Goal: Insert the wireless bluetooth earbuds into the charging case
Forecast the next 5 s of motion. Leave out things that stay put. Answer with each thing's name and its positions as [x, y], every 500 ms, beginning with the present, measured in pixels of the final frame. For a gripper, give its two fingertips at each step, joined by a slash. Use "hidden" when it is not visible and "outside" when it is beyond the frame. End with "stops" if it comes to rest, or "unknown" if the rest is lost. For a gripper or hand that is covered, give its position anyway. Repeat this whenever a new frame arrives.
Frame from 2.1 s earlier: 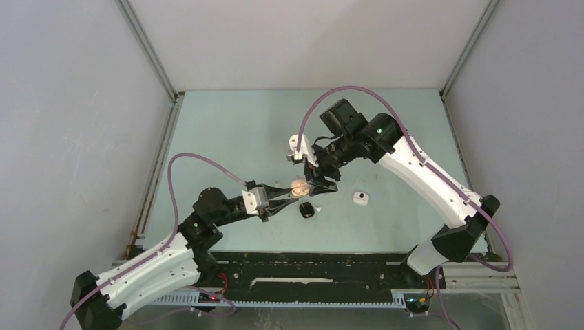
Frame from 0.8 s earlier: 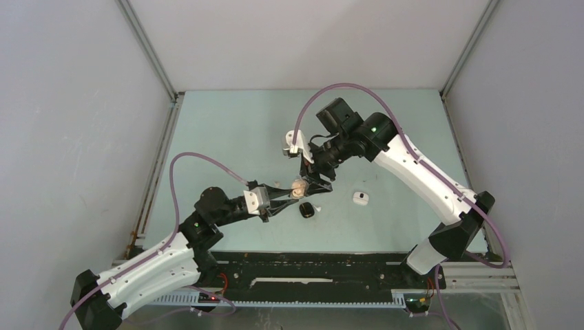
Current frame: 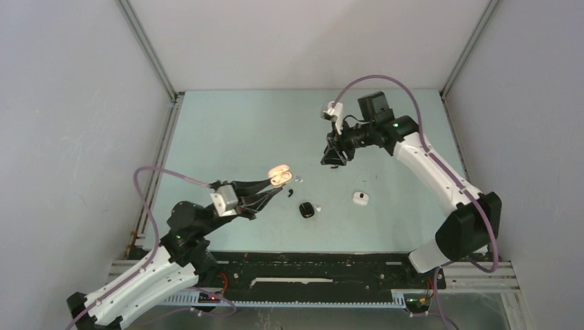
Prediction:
pink charging case: [280, 175] [236, 171] [242, 172] [244, 173] stops
robot's left gripper: [280, 182]/[282, 185] [242, 177]/[244, 180] [247, 179]/[249, 182] [249, 179]/[251, 182] [250, 180]/[252, 183] stops
robot's right gripper: [321, 162]/[324, 153] [289, 169]/[290, 163] [278, 179]/[278, 172] [280, 189]/[279, 183] [277, 189]/[276, 183] [278, 188]/[276, 182] [269, 172]/[268, 165] [269, 181]/[269, 174] [276, 185]/[276, 178] [284, 187]/[284, 180] [268, 185]/[273, 174]

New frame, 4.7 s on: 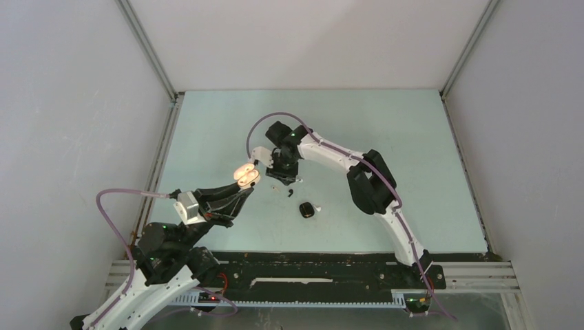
pink charging case: [246, 175] [249, 175] [250, 175] [250, 175] [250, 175] [255, 171] [264, 166] [279, 158] [283, 153] [279, 149] [275, 147]
pink earbud: [273, 186] [274, 187] [275, 188] hidden [275, 191] hidden hidden [319, 103] [307, 102] [286, 122] [272, 137]
robot's left gripper: [250, 182]/[253, 185] [253, 182]/[256, 185] [253, 182]/[256, 185] [253, 182]/[256, 185] [253, 182]/[256, 185] [254, 182]/[256, 184] [265, 175]/[267, 177] [284, 166]/[287, 169] [284, 160]/[286, 163] [282, 158]/[284, 161] [279, 155]/[282, 158]
robot's right gripper: [286, 185]/[286, 179] [267, 182]/[271, 176] [269, 184]/[273, 179] [269, 190]/[273, 184] [272, 191]/[275, 187] [276, 187]/[276, 187] [305, 137]/[305, 137] [317, 89]/[317, 88] [303, 105]/[303, 105] [280, 126]/[280, 125] [269, 137]/[269, 136]

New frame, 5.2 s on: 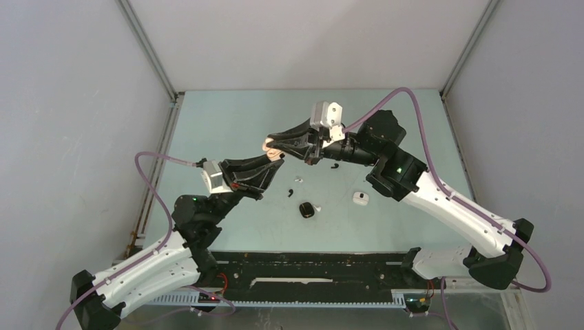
pink charging case: [275, 148] [275, 147] [274, 147] [274, 147] [274, 147] [275, 149] [278, 149] [279, 150] [285, 153] [288, 159] [288, 163]
robot's left gripper: [280, 155]/[282, 158] [280, 155]/[282, 158] [280, 155]/[282, 158] [279, 155]/[281, 158] [279, 155]/[281, 157] [280, 156]/[282, 159] [282, 157]/[284, 160] [283, 158]/[285, 161] [287, 161]/[289, 164] [290, 167]/[292, 169] [291, 168]/[293, 171]
robot's right gripper: [267, 139]/[267, 139] [265, 146]/[265, 145] [265, 148]/[265, 147] [265, 149]/[265, 148] [266, 148]/[266, 146] [268, 149]/[269, 141] [269, 153]/[272, 142] [279, 149]/[283, 127] [301, 156]/[302, 141] [293, 164]/[294, 152] [292, 165]/[292, 157]

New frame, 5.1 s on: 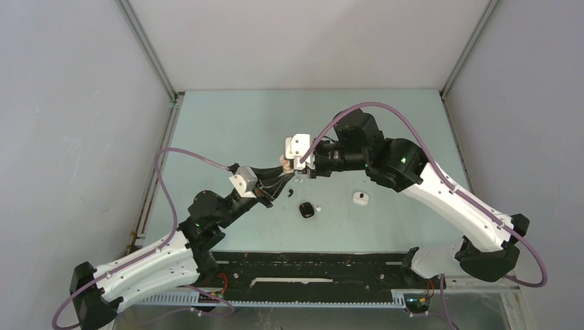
robot's left gripper: [291, 169]/[293, 171] [292, 170]/[294, 173] [292, 170]/[294, 173] [292, 170]/[295, 173] [292, 170]/[295, 173] [295, 172]/[297, 175] [296, 174]/[299, 178] [297, 176]/[299, 179] [299, 178]/[301, 181] stops
robot's right gripper: [291, 166]/[291, 160] [288, 169]/[288, 165] [291, 169]/[290, 155] [293, 170]/[292, 165] [293, 162]/[292, 157] [299, 165]/[298, 157] [297, 170]/[296, 162] [296, 176]/[293, 165] [300, 178]/[297, 168] [301, 180]/[298, 170] [303, 184]/[300, 176]

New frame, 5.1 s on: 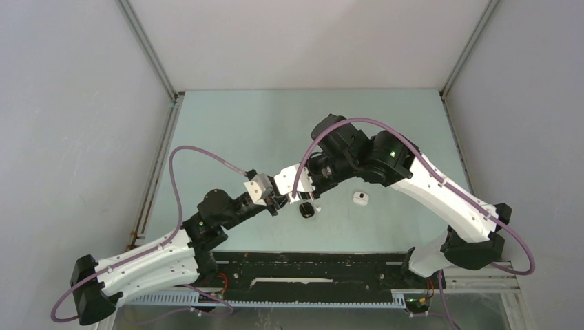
pink charging case: hidden hidden [303, 176] [293, 170] [279, 164] [276, 182] stops
robot's left gripper: [300, 180]/[302, 183] [302, 180]/[304, 183] [305, 179]/[307, 182] [304, 174]/[306, 177] [280, 171]/[283, 171] [275, 192]/[278, 191] [264, 197]/[274, 194] [259, 185]/[269, 183] [246, 182]/[256, 179] stops
robot's right gripper: [303, 185]/[300, 177] [319, 193]/[310, 162] [311, 194]/[303, 165] [334, 184]/[333, 154] [353, 178]/[365, 160] [351, 173]/[367, 159] [357, 185]/[367, 171] [334, 200]/[336, 183] [316, 207]/[313, 189] [312, 214]/[307, 196] [306, 216]/[302, 201]

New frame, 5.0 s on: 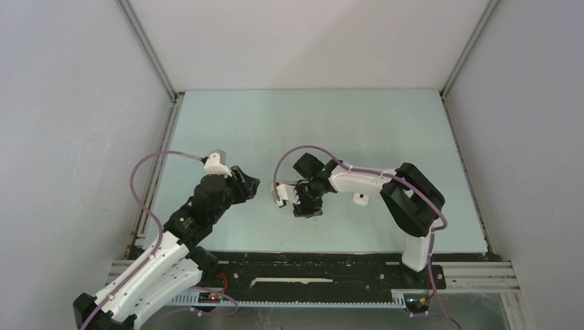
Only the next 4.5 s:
black charging case: [307, 210] [309, 206] [307, 199] [305, 193] [306, 191] [307, 190] [311, 207] [323, 213] [330, 213] [331, 213]
robot's left gripper: [248, 183]/[258, 180] [253, 184]/[263, 182] [286, 188]/[294, 188] [300, 187]/[305, 187] [304, 189]/[309, 189] [307, 190]/[309, 189] [312, 214]/[314, 218] [320, 216]/[321, 220] [324, 213]/[326, 218] [324, 212]/[326, 219]
robot's right gripper: [307, 216]/[302, 202] [310, 211]/[309, 200] [306, 197]/[306, 184] [308, 199]/[308, 187] [308, 196]/[308, 183] [310, 196]/[310, 180] [328, 209]/[327, 194] [326, 222]/[324, 209] stops

